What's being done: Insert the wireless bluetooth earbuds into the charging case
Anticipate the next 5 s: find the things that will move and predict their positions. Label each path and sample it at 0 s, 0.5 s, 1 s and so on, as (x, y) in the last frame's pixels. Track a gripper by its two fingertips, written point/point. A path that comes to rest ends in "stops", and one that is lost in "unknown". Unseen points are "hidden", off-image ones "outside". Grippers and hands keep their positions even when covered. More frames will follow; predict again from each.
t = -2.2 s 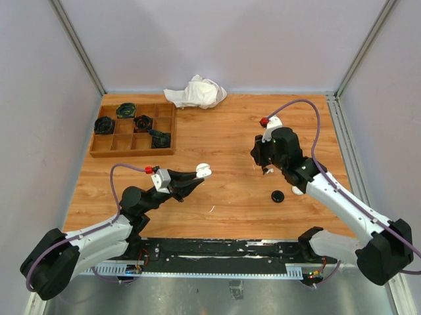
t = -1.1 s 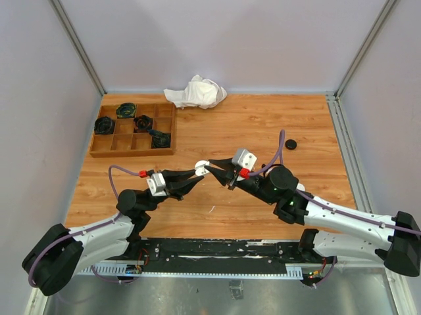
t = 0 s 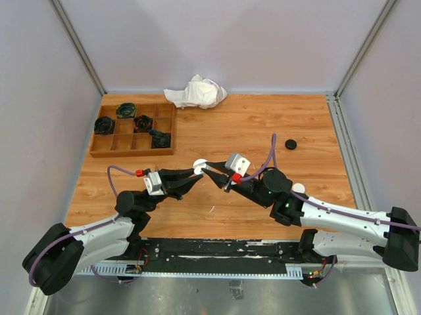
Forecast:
robot's right gripper: (202, 168)/(205, 163) (201, 171)/(206, 164) (206, 171)/(216, 157) (244, 162)/(257, 154) (272, 165)/(285, 164) (270, 168)/(278, 168) (270, 168)/(276, 168) (272, 174)/(277, 174) (270, 171)/(276, 171) (271, 171)/(275, 171) (265, 161)/(269, 160)

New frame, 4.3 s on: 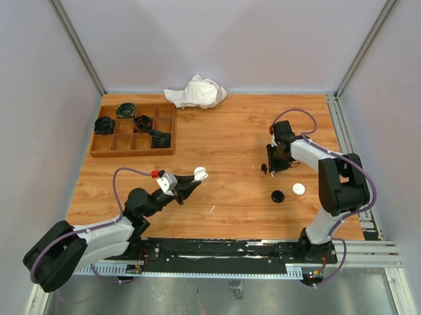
white earbud: (272, 174) hidden hidden (222, 159) (214, 163) (205, 168) stops
robot's left gripper: (198, 177)/(200, 180) (199, 177)/(201, 181) (202, 174)/(204, 177) (204, 172)/(206, 176) stops
robot's right gripper: (271, 171)/(276, 171) (271, 167)/(275, 167) (249, 151)/(253, 150) (226, 156)/(229, 154) (208, 168)/(210, 164) (203, 170)/(205, 166) (203, 171)/(205, 166) (201, 175)/(203, 170) (203, 172)/(205, 167) stops

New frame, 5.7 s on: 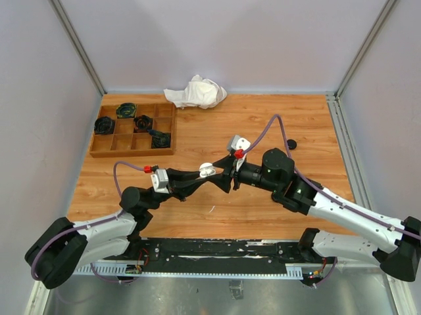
white charging case: (207, 170) (209, 173) (211, 180) (213, 183) (220, 182) (229, 188) (228, 192) stops
robot's left gripper: (205, 173)/(207, 177) (206, 176)/(208, 180) (209, 183)/(210, 187) (210, 183)/(211, 187) (219, 182)/(220, 184) (226, 192)/(228, 192) (222, 195)/(228, 194) (208, 185)/(220, 185) (187, 169)/(203, 169) (184, 172)/(201, 172) (186, 173)/(203, 174)
robot's right gripper: (206, 176)/(212, 164) (213, 179)/(222, 165) (212, 189)/(218, 171) (213, 197)/(215, 179) (228, 178)/(241, 163) (250, 167)/(267, 159) (257, 163)/(275, 160) (271, 156)/(289, 156) (283, 141)/(300, 143) (281, 131)/(296, 132) (277, 142)/(292, 143)

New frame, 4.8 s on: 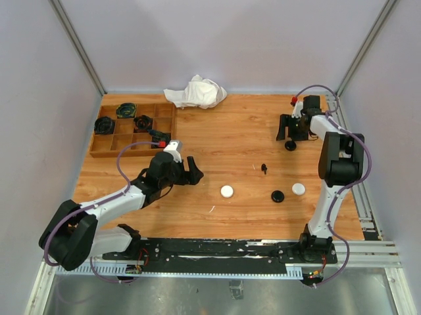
black charging case: (290, 146) (286, 152) (285, 152) hidden hidden hidden (229, 143) (223, 144) (217, 145) (213, 146) (211, 150)
robot's left gripper: (186, 173)/(202, 173) (188, 174)/(204, 175) (189, 174)/(205, 176) (191, 175)/(206, 176) (194, 171)/(207, 173) (197, 166)/(209, 168) (199, 157)/(210, 160) (203, 150)/(212, 155) (209, 145)/(217, 150) (214, 145)/(218, 148) (212, 149)/(216, 152)
robot's right gripper: (277, 139)/(292, 140) (278, 150)/(291, 151) (281, 151)/(295, 150) (281, 154)/(292, 152) (274, 150)/(285, 148) (251, 143)/(261, 142) (223, 142)/(233, 143) (214, 143)/(223, 145) (211, 144)/(219, 146) (207, 145)/(216, 147) (205, 146)/(218, 145)

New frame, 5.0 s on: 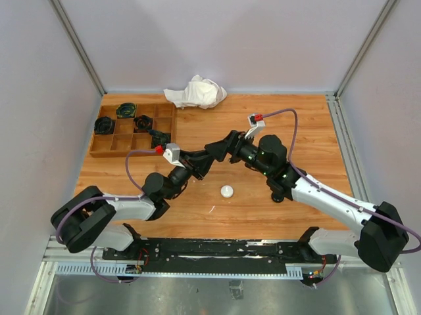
black charging case: (210, 150) (209, 155) (211, 161) (212, 165) (212, 169) (214, 175) (215, 180) stops
robot's left gripper: (212, 150)/(216, 152) (211, 156)/(213, 160) (213, 163)/(214, 167) (214, 166)/(215, 171) (213, 166)/(215, 174) (214, 168)/(217, 181) (215, 174)/(217, 187) (218, 180)/(218, 185) (218, 180)/(219, 185) (216, 183)/(217, 189) (213, 182)/(214, 187)
robot's right gripper: (206, 145)/(219, 144) (218, 152)/(225, 140) (219, 165)/(219, 153) (216, 170)/(215, 162) (215, 169)/(215, 165) (218, 176)/(218, 171) (217, 180)/(217, 175) (217, 180)/(217, 175) (219, 180)/(219, 170) (221, 176)/(222, 165) (230, 164)/(236, 153)

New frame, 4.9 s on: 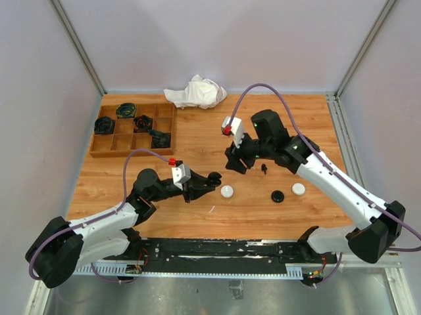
black charging case: (214, 179) (209, 178) (209, 178) (209, 179) (209, 179) (209, 180) (209, 180) (208, 175) (204, 167) stops
black earbud: (264, 169) (264, 169) (264, 169) (264, 169) (266, 169) (268, 170) (269, 171) hidden hidden (220, 157) (210, 163)
robot's left gripper: (214, 182)/(215, 188) (209, 182)/(211, 186) (208, 182)/(210, 187) (208, 182)/(210, 187) (209, 183)/(211, 187) (209, 184)/(211, 189) (209, 184)/(211, 189) (209, 179)/(211, 184) (205, 169)/(207, 174) stops
robot's right gripper: (226, 167)/(231, 155) (257, 168)/(267, 164) (265, 167)/(271, 165) (264, 167)/(269, 166) (264, 167)/(269, 166) (267, 169)/(272, 169) (268, 170)/(271, 170) (261, 164)/(265, 163) (243, 151)/(247, 149) (227, 150)/(230, 148) (207, 160)/(210, 157)

